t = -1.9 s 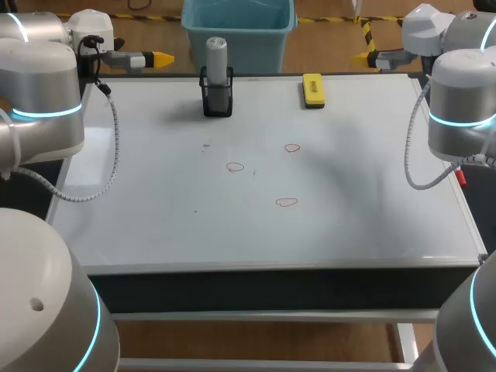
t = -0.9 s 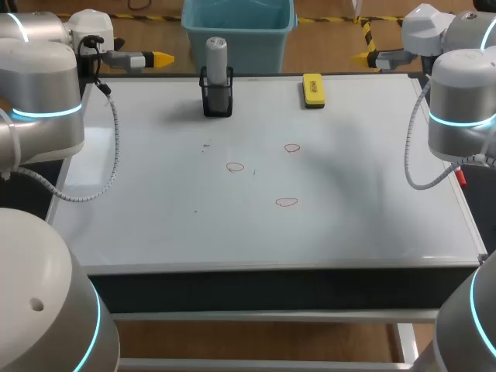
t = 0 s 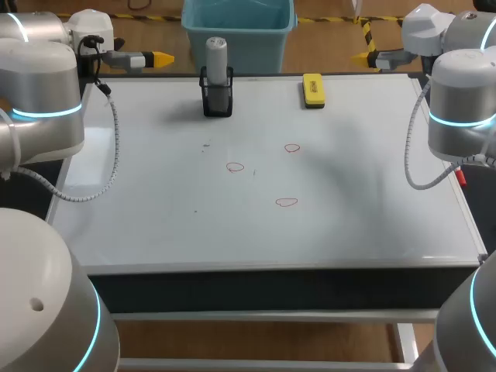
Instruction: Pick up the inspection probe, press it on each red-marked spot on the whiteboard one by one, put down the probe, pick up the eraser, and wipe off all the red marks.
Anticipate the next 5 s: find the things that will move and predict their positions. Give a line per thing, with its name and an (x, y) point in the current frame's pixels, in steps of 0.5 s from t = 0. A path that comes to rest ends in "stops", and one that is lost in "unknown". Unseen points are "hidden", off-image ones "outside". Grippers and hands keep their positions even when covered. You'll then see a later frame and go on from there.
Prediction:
robot's left gripper: (145, 49) (145, 49) (145, 49) (168, 50) (183, 53) (199, 57) (213, 57) (223, 54) (230, 56) stops

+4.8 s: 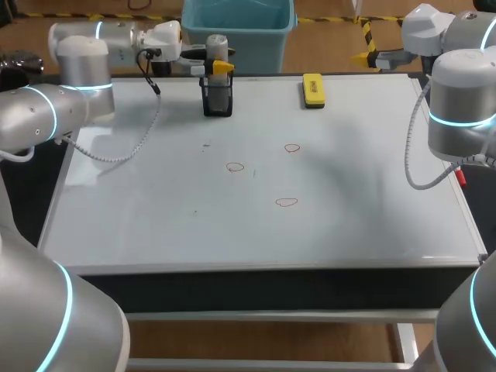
gray cylindrical inspection probe: (218, 72) (218, 66) (216, 48) (191, 47) (166, 45) (143, 53) (131, 61) (123, 64) stops
robot's left gripper: (229, 57) (228, 50) (226, 31) (213, 12) (177, 18) (149, 35) (136, 43) (131, 44) stops
robot's right gripper: (376, 42) (376, 42) (376, 42) (376, 42) (376, 42) (375, 42) (376, 42) (376, 42) (376, 42) (368, 38) (348, 37)

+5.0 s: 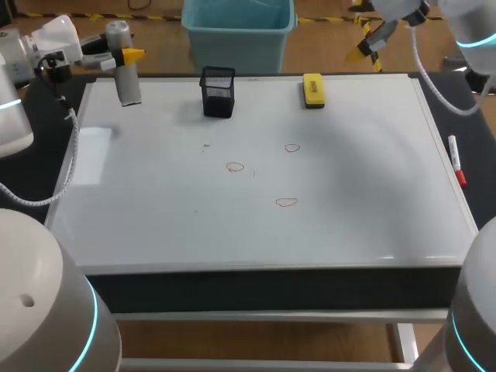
robot's right gripper: (348, 37) (333, 55) (330, 52) (318, 57) (318, 68) (315, 72) (315, 78) (315, 85) (315, 88) stops

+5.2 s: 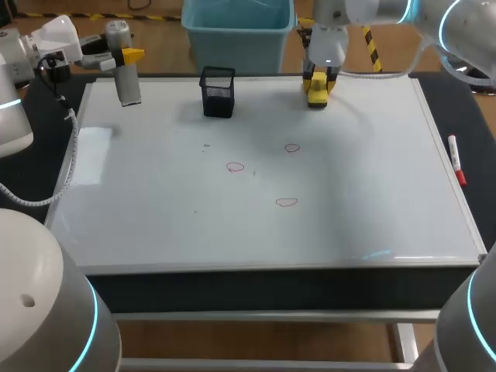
gray cylindrical inspection probe: (124, 64) (124, 64) (124, 64) (124, 64) (124, 64) (124, 64) (127, 63) (145, 69) (174, 88) (200, 106) (218, 119)
yellow whiteboard eraser: (319, 90) (332, 84) (358, 93) (383, 100) (409, 107) (425, 111) stops
robot's left gripper: (131, 43) (131, 43) (131, 43) (131, 43) (131, 43) (131, 43) (131, 43) (153, 50) (186, 67) (214, 93) (229, 103)
robot's right gripper: (319, 88) (333, 83) (359, 91) (391, 102) (420, 108) (428, 111) stops

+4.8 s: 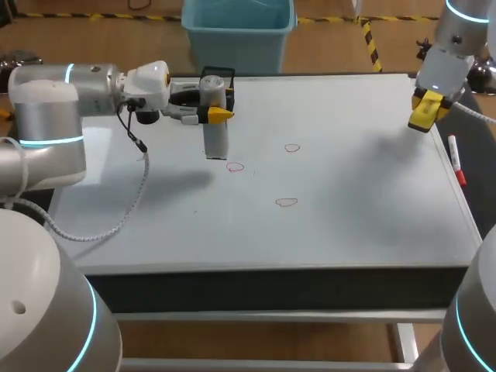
gray cylindrical inspection probe: (215, 117) (224, 122) (230, 126) (232, 129) (232, 130) (230, 127) (208, 108) (168, 86) (140, 81) (112, 75) (106, 74)
robot's left gripper: (226, 100) (235, 105) (242, 110) (244, 114) (245, 116) (245, 116) (223, 93) (169, 63) (130, 54) (115, 56) (115, 56)

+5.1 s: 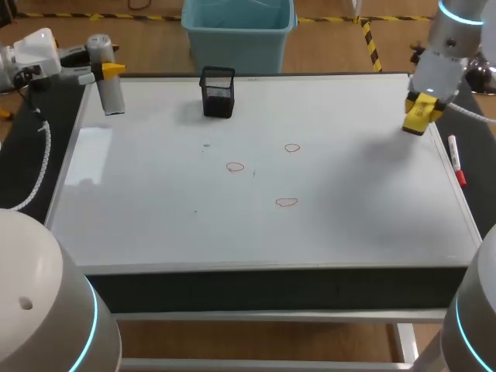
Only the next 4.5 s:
yellow whiteboard eraser: (420, 114) (372, 135) (325, 143) (279, 151) (240, 158) (231, 162) (232, 164) (236, 164) (248, 161) (265, 151)
robot's right gripper: (421, 114) (374, 132) (323, 146) (274, 154) (238, 157) (231, 160) (230, 162) (236, 163) (250, 160) (265, 152)

